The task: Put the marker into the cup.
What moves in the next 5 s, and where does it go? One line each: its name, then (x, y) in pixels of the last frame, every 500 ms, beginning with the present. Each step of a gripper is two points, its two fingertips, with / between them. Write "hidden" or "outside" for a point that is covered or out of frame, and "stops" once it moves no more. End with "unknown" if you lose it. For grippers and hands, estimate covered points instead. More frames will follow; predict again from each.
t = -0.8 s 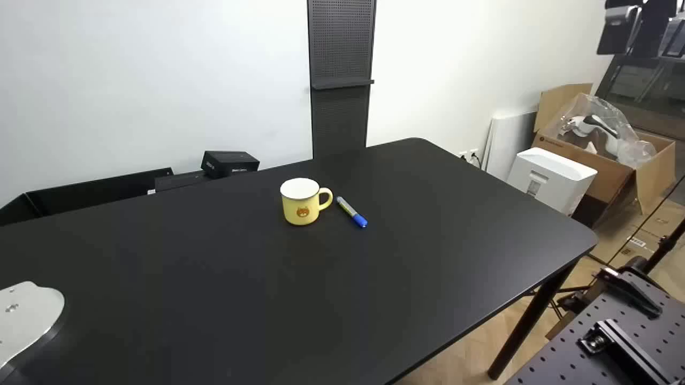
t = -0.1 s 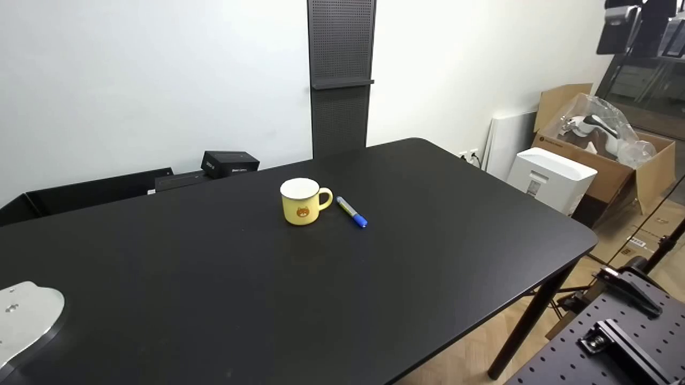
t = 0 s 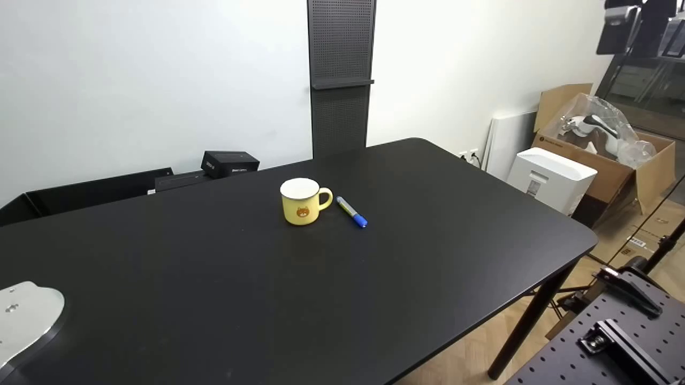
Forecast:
gripper: (641, 55)/(611, 52) (575, 54)/(538, 58) (503, 72)/(469, 81) (476, 82)/(442, 91) (440, 108)/(412, 119) (400, 148)/(372, 159) (385, 163)/(356, 173) (389, 172)/(363, 185) (377, 187)/(351, 199) (372, 196)/(345, 207) (366, 207)/(351, 213)

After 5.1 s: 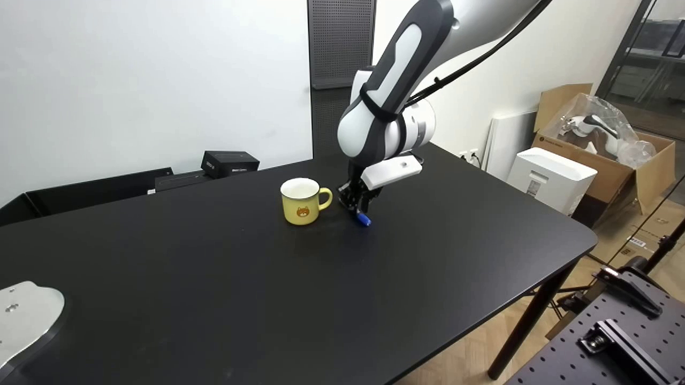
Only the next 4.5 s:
blue-capped marker: (355, 211) (351, 202) (341, 183) (335, 170) (335, 163) (339, 169) (334, 175) (326, 179) (313, 191) (302, 201)
gripper: (364, 210)/(354, 215) (358, 209)/(352, 211) (348, 186)/(341, 188) (343, 173)/(336, 175) (343, 166)/(336, 167) (347, 172)/(340, 173) (341, 178)/(335, 180) (334, 181)/(327, 183) (328, 180)/(313, 185) (329, 170)/(300, 178)

